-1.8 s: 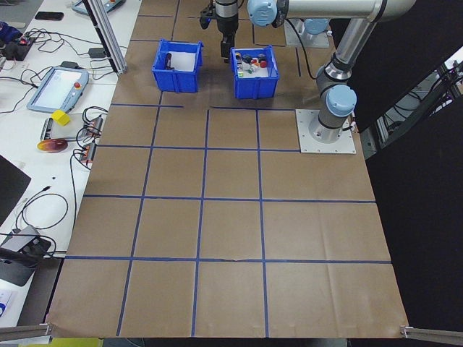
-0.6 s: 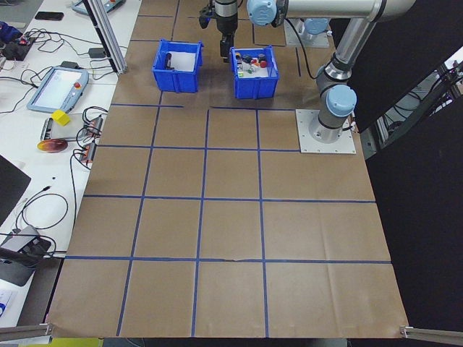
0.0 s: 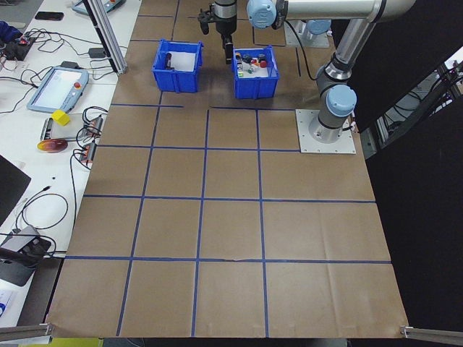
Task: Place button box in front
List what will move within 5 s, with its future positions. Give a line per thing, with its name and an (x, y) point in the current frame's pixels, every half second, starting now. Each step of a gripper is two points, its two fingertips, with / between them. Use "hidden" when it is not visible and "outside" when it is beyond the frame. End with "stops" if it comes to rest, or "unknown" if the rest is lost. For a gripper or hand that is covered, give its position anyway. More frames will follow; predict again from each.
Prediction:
blue bin with colorful buttons: (255, 72) (255, 72) (255, 72) (255, 72) (255, 72) (255, 72) (255, 72) (254, 72) (241, 66) (219, 60) (184, 53)
blue bin with white liner: (178, 67) (178, 67) (178, 67) (178, 67) (178, 67) (178, 67) (173, 53) (170, 39) (178, 18) (189, 5) (203, 6)
left gripper: outside outside outside (190, 48)/(210, 50) (190, 56)/(206, 57) (191, 64)/(201, 64) (188, 49)/(196, 49) (186, 35)/(192, 35) outside outside outside
right gripper: (229, 64)/(226, 57) (241, 62)/(247, 57) (253, 60)/(268, 57) (265, 59)/(289, 57) (265, 62)/(287, 61) (265, 66)/(284, 65) (268, 68)/(281, 67) (269, 69)/(276, 69) (257, 63)/(264, 63) (237, 56)/(243, 56) (201, 48)/(208, 48)

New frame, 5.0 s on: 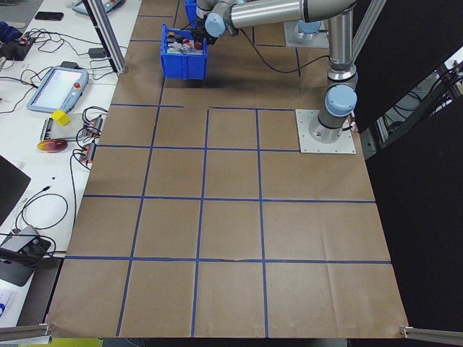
blue bin with colorful buttons: (184, 53) (181, 56) (178, 59) stops
blue bin with white liner: (203, 6) (210, 10) (217, 12) (222, 13) (227, 15) (231, 18) (233, 26) (235, 37) (237, 48) (239, 58) (239, 58)
left gripper: outside outside outside outside outside (245, 14)/(249, 14) (249, 21)/(254, 21) (251, 32)/(256, 32) (253, 43)/(258, 43) (254, 51)/(260, 51) (250, 43)/(260, 44)
right gripper: (201, 48)/(208, 48) (197, 51)/(204, 51) (195, 52)/(204, 52) (200, 46)/(211, 48) (204, 40)/(219, 45) (214, 39)/(226, 42) (234, 49)/(233, 42) (233, 54)/(232, 47) (232, 59)/(231, 52) (231, 64)/(231, 57) (230, 63)/(229, 56)

